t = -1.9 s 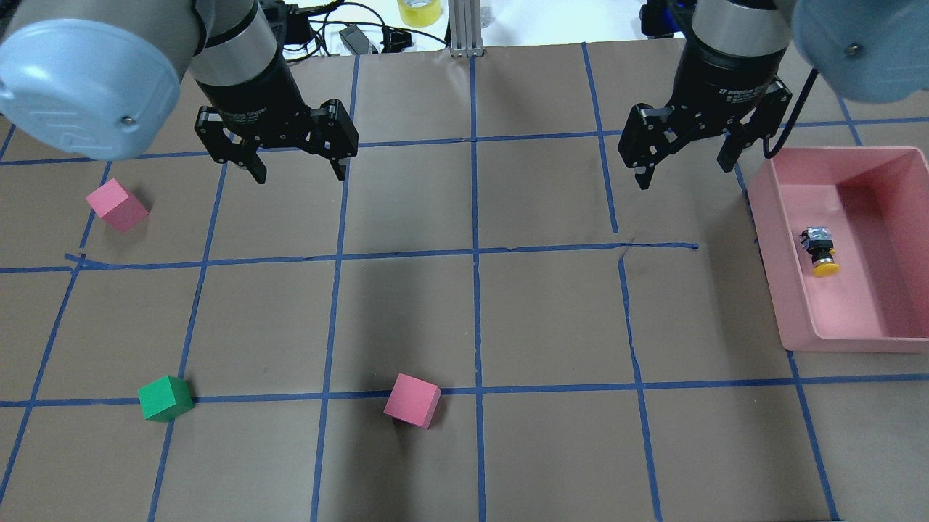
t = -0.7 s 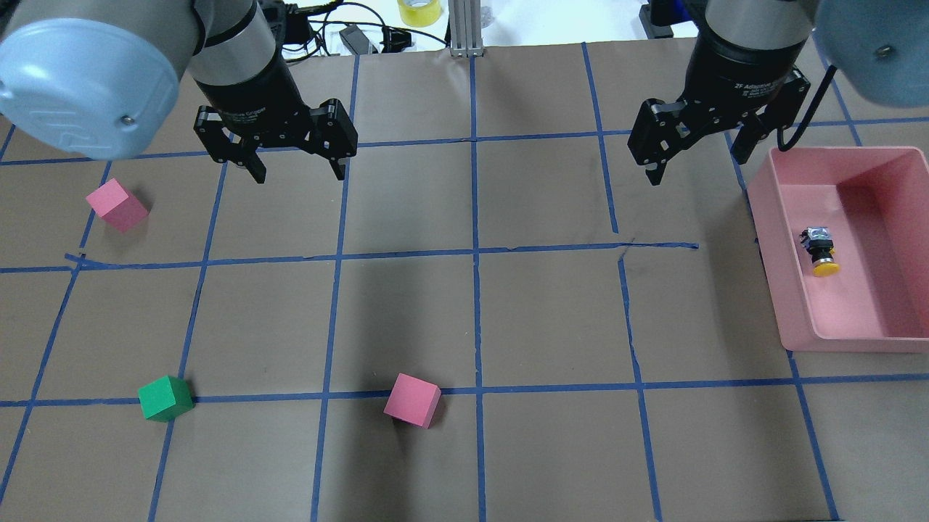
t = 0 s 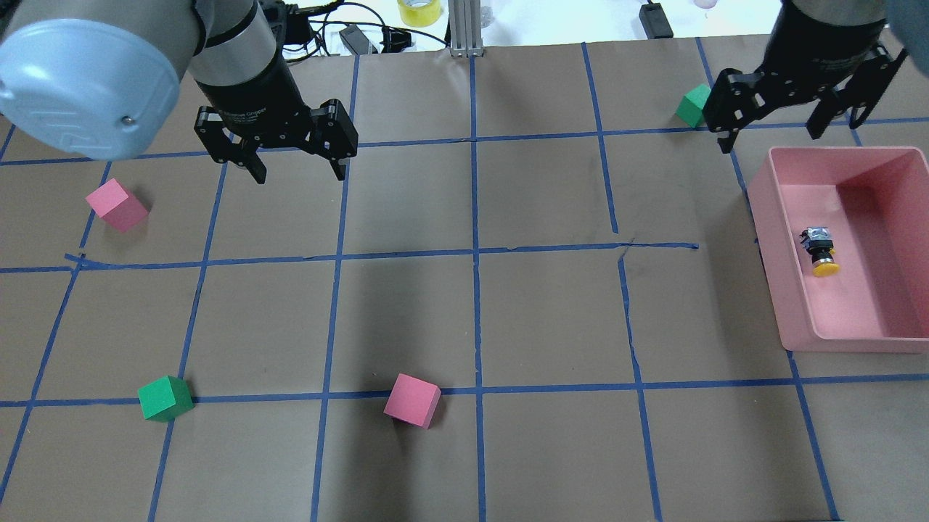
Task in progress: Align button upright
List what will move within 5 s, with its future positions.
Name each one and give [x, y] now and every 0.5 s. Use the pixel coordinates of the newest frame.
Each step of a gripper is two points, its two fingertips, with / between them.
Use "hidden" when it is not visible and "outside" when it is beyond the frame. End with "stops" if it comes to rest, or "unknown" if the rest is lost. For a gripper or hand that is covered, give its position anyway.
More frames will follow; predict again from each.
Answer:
yellow-capped push button: [820, 251] [820, 251] [820, 251] [820, 251] [820, 251] [828, 254] [837, 251] [853, 218] [831, 172] [697, 149] [570, 169]
robot's right gripper: [718, 148]/[800, 133] [826, 154]/[906, 152] [847, 207]/[916, 212] [827, 229]/[889, 235] [810, 242]/[868, 249] [809, 252]/[851, 257] [817, 254]/[844, 257] [832, 230]/[859, 233] [816, 171]/[845, 172] [680, 149]/[708, 150] [548, 167]/[573, 170]

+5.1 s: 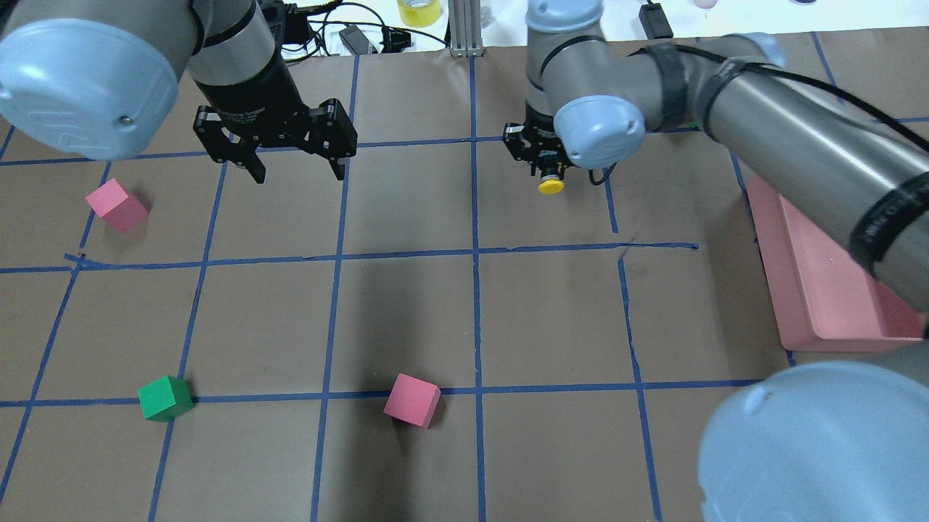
yellow-capped push button: [550, 173] [480, 195] [463, 206] stops
robot's right gripper: [533, 172]/[557, 175] [471, 192]/[492, 196] [453, 202]/[474, 208] [451, 206]/[474, 211] [442, 191]/[491, 200] [498, 171]/[552, 181] [621, 148]/[687, 161] [682, 149]/[755, 162] [679, 144]/[754, 147] [632, 162]/[708, 158] [628, 164]/[705, 160]

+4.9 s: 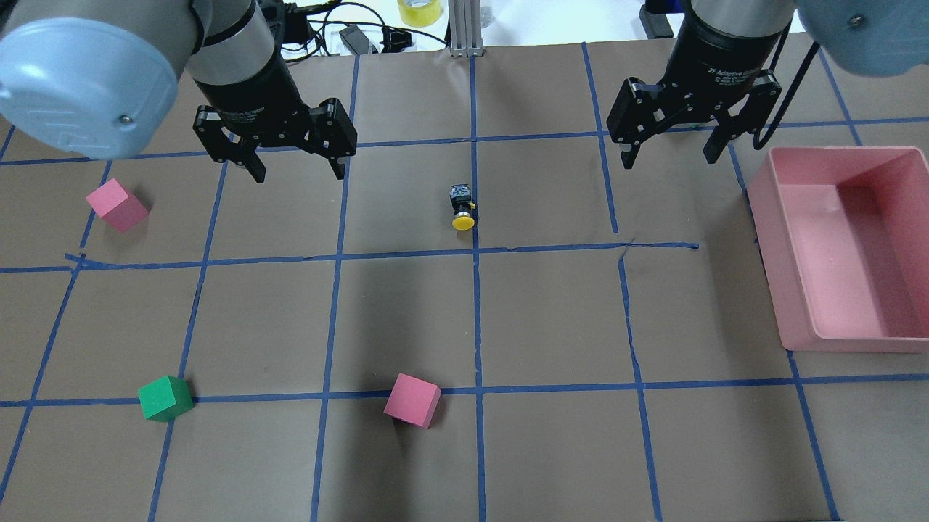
yellow-capped push button: [462, 207] [462, 207] [462, 207] [462, 207] [462, 207] [462, 207] hidden hidden hidden hidden [450, 190]
robot's left gripper: [265, 177]/[338, 173] [266, 178]/[339, 174] [287, 171]/[354, 167] [367, 193]/[426, 186] [410, 227]/[463, 221] [414, 224]/[463, 217] [426, 220]/[474, 213] [437, 225]/[482, 220] [453, 214]/[475, 213] [441, 193]/[463, 192] [435, 201]/[457, 195]
robot's right gripper: [628, 164]/[704, 159] [631, 166]/[708, 161] [631, 167]/[708, 161] [632, 167]/[709, 161] [632, 167]/[709, 162] [632, 170]/[709, 165] [638, 171]/[715, 164] [641, 171]/[719, 164] [650, 172]/[728, 162] [657, 172]/[736, 160] [657, 172]/[736, 160]

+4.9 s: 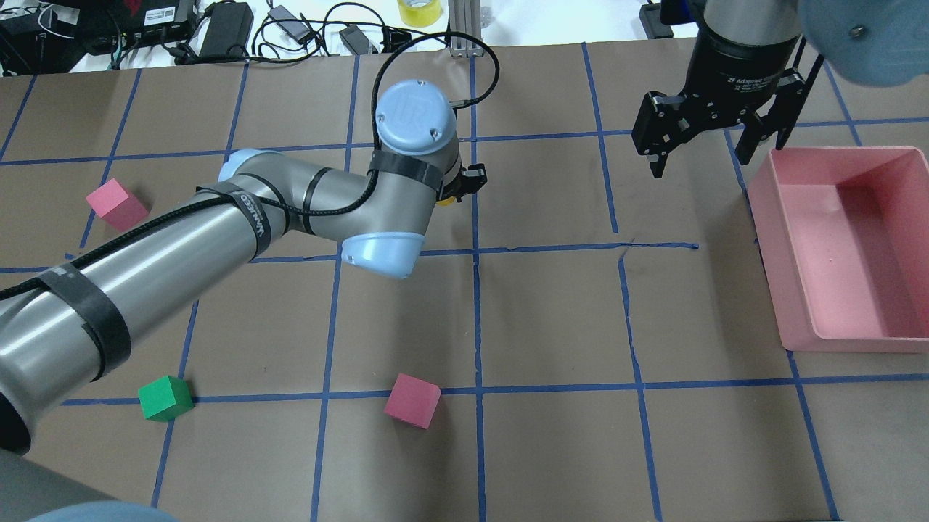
yellow-capped push button: [447, 187] [475, 210] [485, 228] [485, 239] [484, 243] stops
robot's left gripper: [433, 200]/[456, 195] [470, 221]/[488, 206] [485, 248]/[499, 229] [484, 251]/[497, 232] [484, 252]/[497, 232] [477, 253]/[492, 229] [463, 221]/[491, 175] [410, 179]/[452, 133] [312, 179]/[383, 154] [245, 203]/[328, 198] [236, 160]/[315, 155]
robot's right gripper: [657, 172]/[736, 160] [658, 172]/[737, 160] [657, 172]/[736, 160] [658, 172]/[737, 160] [658, 172]/[737, 160] [658, 172]/[737, 160] [657, 172]/[737, 160] [658, 172]/[737, 160] [658, 172]/[738, 160] [648, 176]/[728, 167] [624, 162]/[701, 158]

